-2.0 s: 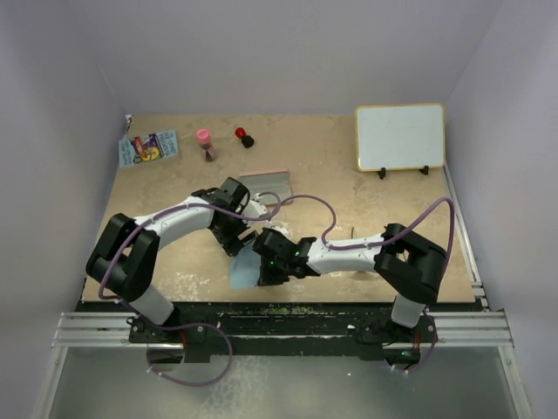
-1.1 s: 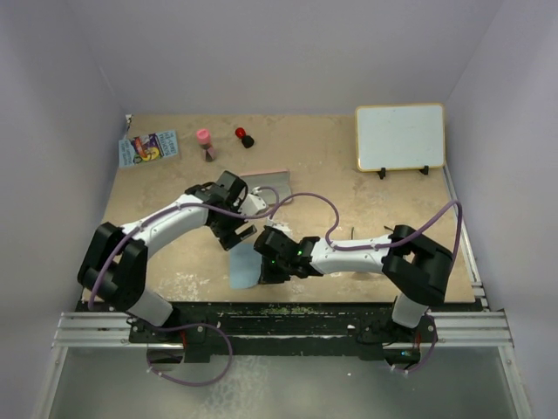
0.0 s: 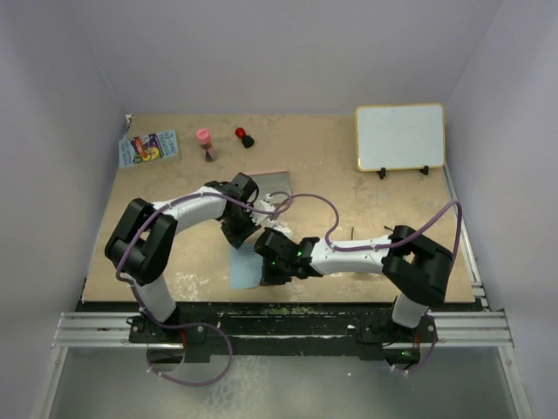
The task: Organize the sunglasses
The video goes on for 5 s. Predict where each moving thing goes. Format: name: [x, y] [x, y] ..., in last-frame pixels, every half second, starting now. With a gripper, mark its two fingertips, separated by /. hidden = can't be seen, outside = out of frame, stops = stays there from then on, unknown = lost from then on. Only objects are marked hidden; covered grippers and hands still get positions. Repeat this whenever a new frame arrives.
light blue cleaning cloth: [248, 265] [248, 265] [244, 264] [246, 248] [244, 246] [244, 246] [246, 245] stops
robot's left gripper: [238, 245]/[239, 248] [239, 248]/[240, 249] [237, 244]/[237, 244] [239, 225]/[239, 225] [222, 207]/[236, 227] [205, 223]/[223, 244] [207, 231]/[224, 251] [220, 236]/[236, 254] [223, 240]/[241, 256] [225, 244]/[237, 254] [234, 252]/[234, 252]
robot's right gripper: [262, 283]/[262, 283] [262, 284]/[262, 284] [256, 279]/[256, 279] [252, 266]/[252, 266] [254, 264]/[254, 264] [251, 262]/[251, 262] [249, 257]/[249, 257] [255, 252]/[255, 252] [257, 254]/[257, 254] [258, 250]/[258, 250] [257, 256]/[257, 256]

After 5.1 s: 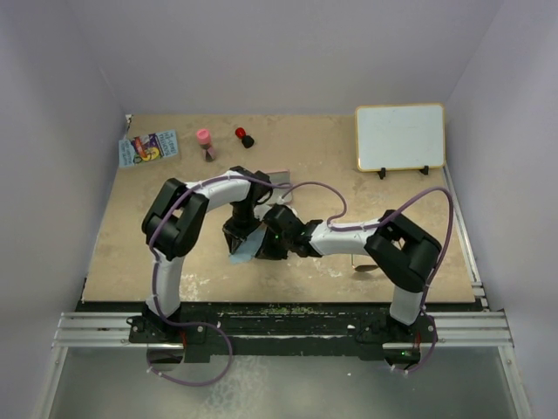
light blue cleaning cloth: [248, 243] [251, 236] [252, 236] [256, 244] [265, 243] [271, 237] stops
robot's left gripper: [234, 252]/[234, 252] [244, 227]/[244, 227] [241, 236]/[241, 236] [245, 238]/[245, 238] [250, 240]/[250, 240] [259, 224]/[259, 224] [263, 220]/[263, 220] [260, 218]/[260, 218] [258, 221]/[258, 221] [257, 222]/[257, 222] [253, 211]/[255, 213]
robot's right gripper: [257, 256]/[257, 256] [243, 244]/[243, 244] [256, 240]/[256, 240] [266, 252]/[266, 252] [270, 252]/[270, 252] [280, 235]/[280, 235] [280, 235]/[280, 235] [279, 240]/[279, 240] [275, 248]/[275, 248] [266, 249]/[276, 250] [275, 247]/[287, 249]

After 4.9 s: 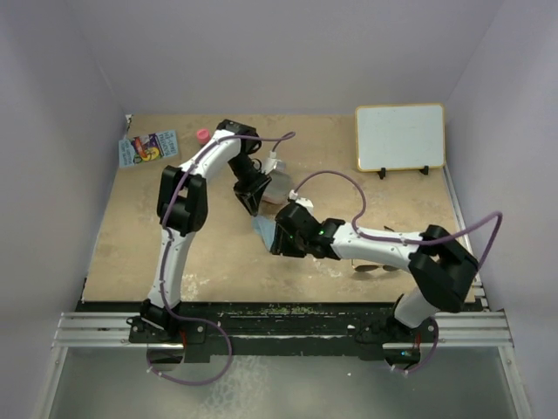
pink glasses case with grey lining: [267, 183] [266, 183] [264, 185] [261, 192] [260, 194] [260, 194] [263, 190] [268, 187] stops
robot's left gripper: [254, 215]/[256, 216] [244, 219]/[248, 221] [246, 180]/[251, 184] [254, 199]/[254, 199] [256, 204]/[256, 204] [259, 204]/[259, 204] [262, 199]/[262, 199] [261, 197]/[261, 197] [252, 185]/[253, 186] [229, 210]/[231, 212] [218, 208]/[220, 210]
robot's right gripper: [272, 250]/[283, 251] [285, 245]/[297, 247] [279, 217]/[279, 217] [282, 202]/[282, 202] [274, 207]/[274, 207] [273, 207]/[273, 207] [282, 190]/[282, 190] [289, 190]/[289, 190] [292, 194]/[296, 195] [266, 248]/[273, 248] [272, 254]/[281, 254]

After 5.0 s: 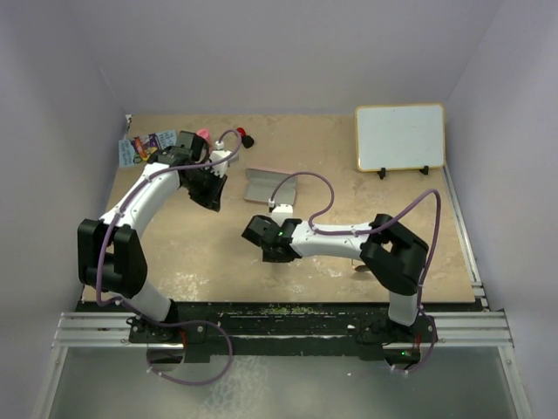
robot's left gripper: [218, 208]/[219, 209] [220, 210]/[222, 211] [222, 210]/[224, 211] [225, 211]/[227, 212] [226, 213]/[228, 214] [228, 213]/[229, 214] [228, 213]/[230, 214] [240, 220]/[242, 221] [242, 230]/[245, 232] [256, 227]/[263, 232] [256, 219]/[264, 224]
robot's right gripper: [272, 254]/[280, 255] [277, 246]/[286, 247] [280, 232]/[288, 234] [279, 227]/[287, 229] [275, 233]/[284, 235] [275, 233]/[279, 234] [277, 232]/[277, 232] [278, 232]/[278, 232] [280, 243]/[280, 243] [280, 239]/[280, 239] [282, 229]/[282, 229]

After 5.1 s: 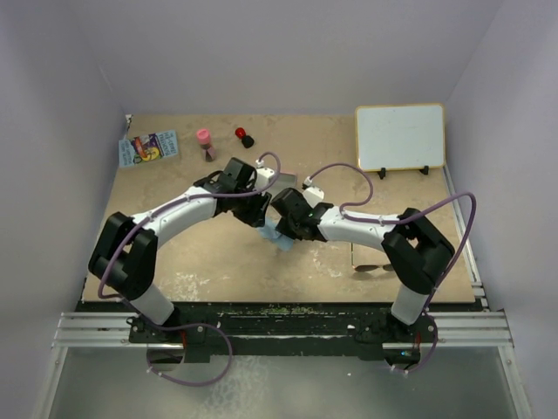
robot's left gripper: [256, 219]/[264, 224] [258, 229]/[266, 234] [264, 227]/[272, 232] [267, 228]/[274, 232] [270, 230]/[270, 230] [271, 222]/[271, 222] [268, 231]/[269, 232] [267, 230]/[269, 232] [264, 227]/[268, 229] stops

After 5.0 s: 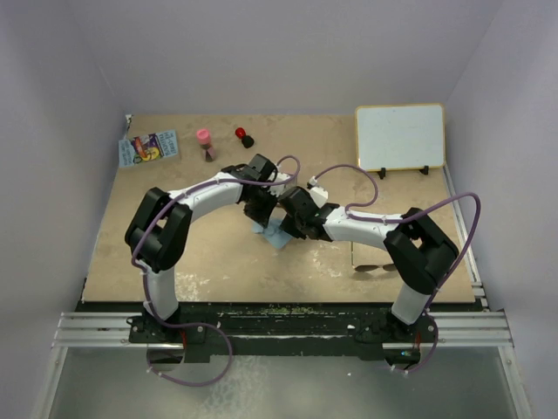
robot's left gripper: [266, 226]/[266, 226] [254, 211]/[254, 211] [256, 206]/[256, 206] [255, 213]/[255, 213] [253, 215]/[253, 215] [252, 218]/[252, 218] [254, 213]/[254, 213] [256, 211]/[257, 211] [259, 212]/[260, 212] [259, 218]/[260, 218] [259, 222]/[259, 223]
robot's right gripper: [285, 227]/[285, 227] [284, 224]/[284, 224] [282, 225]/[282, 225] [282, 229]/[282, 229] [283, 237]/[283, 237] [281, 242]/[281, 242] [278, 238]/[288, 240] [289, 236]/[289, 236] [288, 232]/[288, 232] [281, 233]/[281, 233] [288, 231]/[288, 231]

